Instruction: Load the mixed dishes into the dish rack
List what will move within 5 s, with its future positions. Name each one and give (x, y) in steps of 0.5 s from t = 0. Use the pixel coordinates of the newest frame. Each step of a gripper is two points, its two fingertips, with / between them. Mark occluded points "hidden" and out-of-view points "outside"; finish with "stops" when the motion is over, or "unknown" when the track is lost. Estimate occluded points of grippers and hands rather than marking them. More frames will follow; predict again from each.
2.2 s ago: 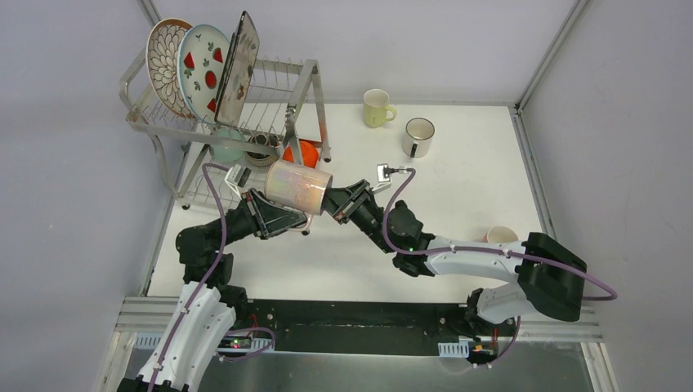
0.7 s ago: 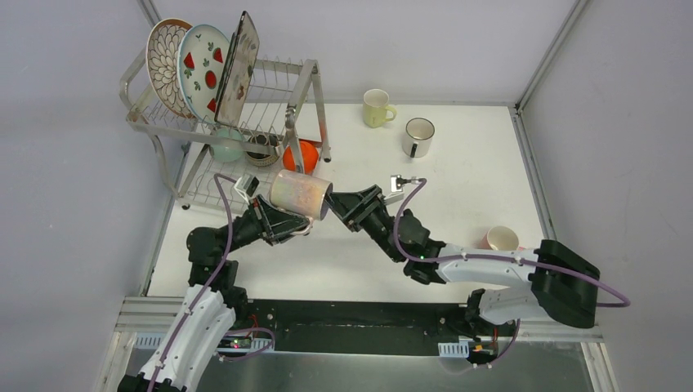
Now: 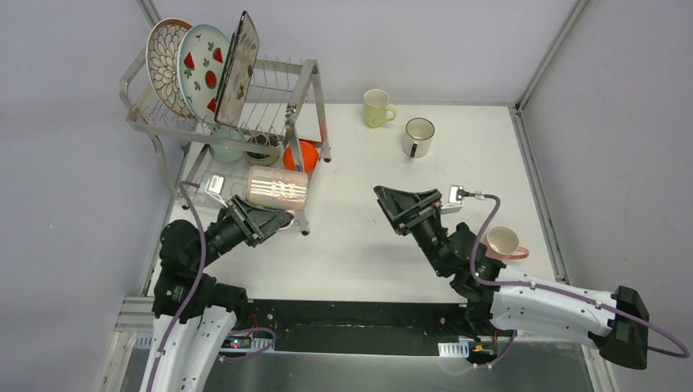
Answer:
iridescent pale pink mug: (277, 189) (247, 208) (226, 205) hidden hidden hidden hidden (204, 168) stops
robot's left gripper: (291, 214)/(292, 212) (264, 230)/(267, 227) (237, 226)/(242, 223) (236, 206)/(241, 203) (219, 202)/(224, 199) (217, 200)/(221, 198) (214, 196)/(219, 193) (209, 192)/(214, 190) (212, 186)/(217, 185) (203, 178)/(213, 175) (195, 183)/(202, 180)
robot's right gripper: (377, 187)/(380, 198) (390, 200)/(400, 210) (395, 215)/(415, 219) (399, 215)/(419, 218) (398, 215)/(417, 218) (395, 214)/(414, 217) (394, 217)/(412, 220) (393, 217)/(412, 220) (394, 217)/(412, 220) (391, 216)/(410, 219) (388, 218)/(406, 220)

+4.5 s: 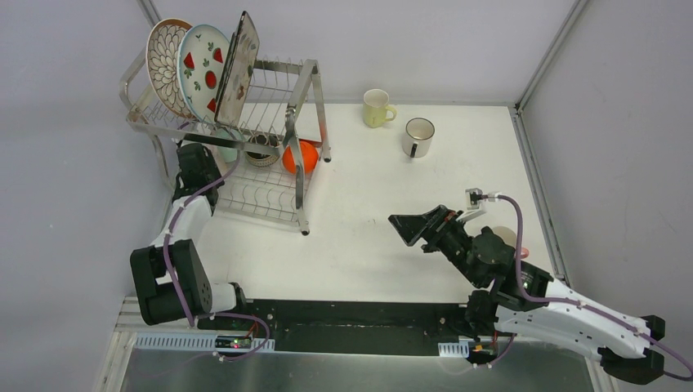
salmon pink mug: (500, 244) (500, 244) (500, 244) (500, 244) (500, 244) hidden hidden (496, 246) (485, 248) (456, 242) (429, 233)
robot's left gripper: (203, 178)/(212, 175) (194, 183)/(202, 181) (188, 187)/(201, 181) (192, 200)/(212, 189) (198, 223)/(222, 201) (218, 230)/(243, 208) (239, 221)/(263, 203) (244, 218)/(268, 202) (252, 217)/(273, 204) (276, 229)/(291, 220) (287, 231)/(298, 227)
robot's right gripper: (391, 216)/(409, 219) (388, 218)/(406, 220) (391, 219)/(410, 222) (396, 221)/(421, 227) (419, 223)/(447, 235) (451, 216)/(483, 231) (469, 207)/(505, 222) (476, 224)/(498, 237) (469, 229)/(475, 233) (451, 227)/(451, 228) (431, 220)/(431, 221)

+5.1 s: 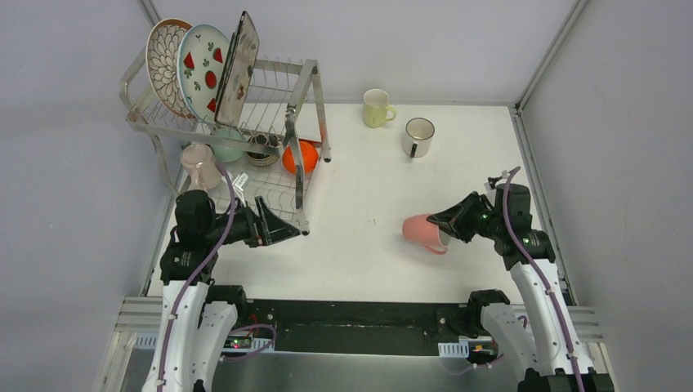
salmon pink mug: (426, 232) (410, 223) (402, 213) (404, 205) (406, 200) (408, 200) (409, 201) (396, 210) (358, 208) (316, 203) (274, 198)
robot's left gripper: (288, 230)/(299, 227) (316, 243)/(325, 245) (343, 237)/(353, 247) (374, 218)/(384, 235) (398, 204)/(407, 223) (412, 216)/(416, 229) (412, 221)/(413, 224) (396, 231)/(397, 233) (359, 227)/(361, 229) (319, 220)/(322, 221) (281, 215)/(285, 215)
robot's right gripper: (430, 218)/(430, 219) (418, 211)/(419, 211) (416, 197)/(416, 197) (421, 188)/(421, 188) (424, 188)/(424, 188) (426, 189)/(425, 189) (427, 188)/(427, 188) (428, 191)/(414, 208) (426, 191)/(413, 216) (423, 194)/(415, 220) (423, 196)/(416, 221)

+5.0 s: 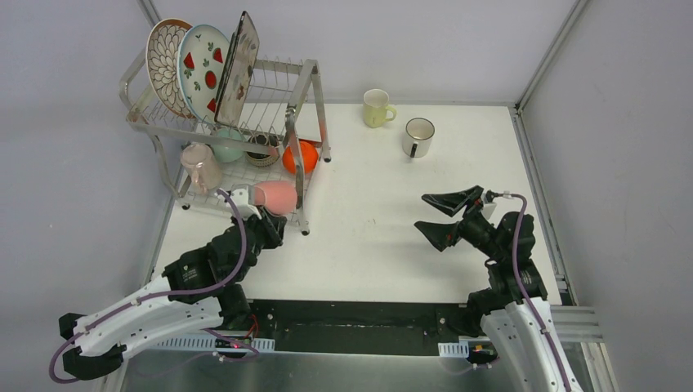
salmon pink mug: (274, 198) (255, 196) (245, 194) (241, 192) (233, 191) (237, 184) (237, 178) (234, 173) stops
robot's left gripper: (281, 215)/(284, 215) (258, 212)/(261, 212) (246, 212)/(249, 211) (245, 211)/(248, 210) (237, 207)/(240, 205) (242, 200)/(245, 199) (241, 195)/(244, 194) (233, 190)/(238, 189) (230, 186)/(240, 185) (222, 188)/(248, 183) (234, 212)/(260, 197)
robot's right gripper: (423, 196)/(416, 221) (424, 197)/(418, 221) (425, 198)/(418, 222) (426, 199)/(419, 223) (426, 200)/(419, 223) (427, 199)/(421, 222) (430, 196)/(424, 219) (430, 199)/(427, 221) stops

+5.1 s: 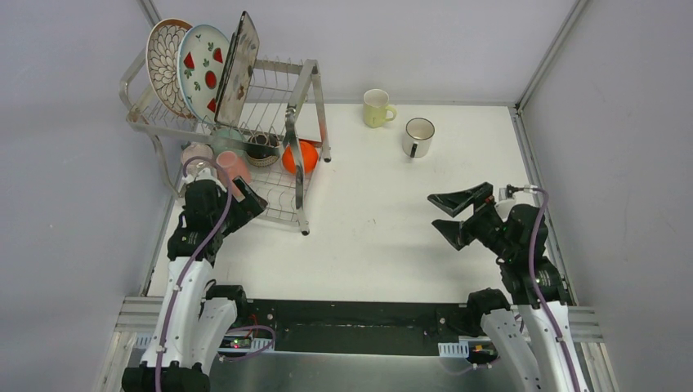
white mug with black handle: (418, 138) (418, 138) (418, 138) (418, 138) (418, 138) (419, 139) (424, 160) (429, 195) (432, 214) stops
robot's left gripper: (240, 218)/(265, 201) (271, 241)/(288, 222) (288, 243)/(301, 226) (288, 240)/(301, 225) (289, 234)/(301, 223) (290, 235)/(301, 223) (291, 228)/(301, 217) (294, 225)/(304, 215) (327, 249)/(342, 244) (341, 250)/(359, 249) (343, 246)/(360, 247)
robot's right gripper: (430, 196)/(434, 220) (430, 187)/(443, 212) (428, 169)/(444, 189) (431, 144)/(441, 153) (430, 131)/(440, 139) (428, 136)/(433, 140) (435, 164)/(436, 165) (443, 203)/(444, 204) (443, 221)/(448, 224) (440, 208)/(454, 211) (442, 216)/(452, 217)

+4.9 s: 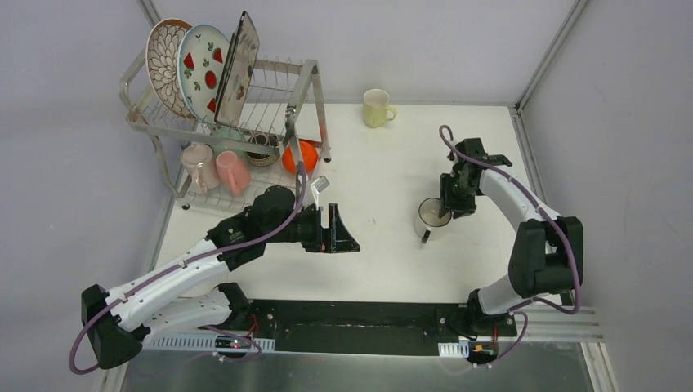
white mug with black handle: (432, 218) (433, 213) (417, 202) (414, 191) (414, 195) (414, 198) (414, 199) (412, 203) (395, 212) (357, 217) (309, 218)
robot's left gripper: (343, 246)/(360, 247) (345, 243)/(363, 243) (352, 236)/(369, 234) (372, 229)/(385, 226) (389, 231)/(399, 228) (405, 225)/(410, 222) (414, 224)/(417, 220) (416, 225)/(417, 224) (397, 236)/(399, 235) (355, 244)/(357, 243) (309, 251)/(312, 250)
robot's right gripper: (441, 215)/(453, 216) (445, 218)/(446, 218) (426, 205)/(427, 205) (419, 187)/(419, 187) (418, 190)/(418, 189) (418, 195)/(419, 194) (418, 194)/(418, 194) (418, 195)/(418, 195) (417, 210)/(423, 204) (412, 222)/(423, 218) (409, 223)/(422, 221)

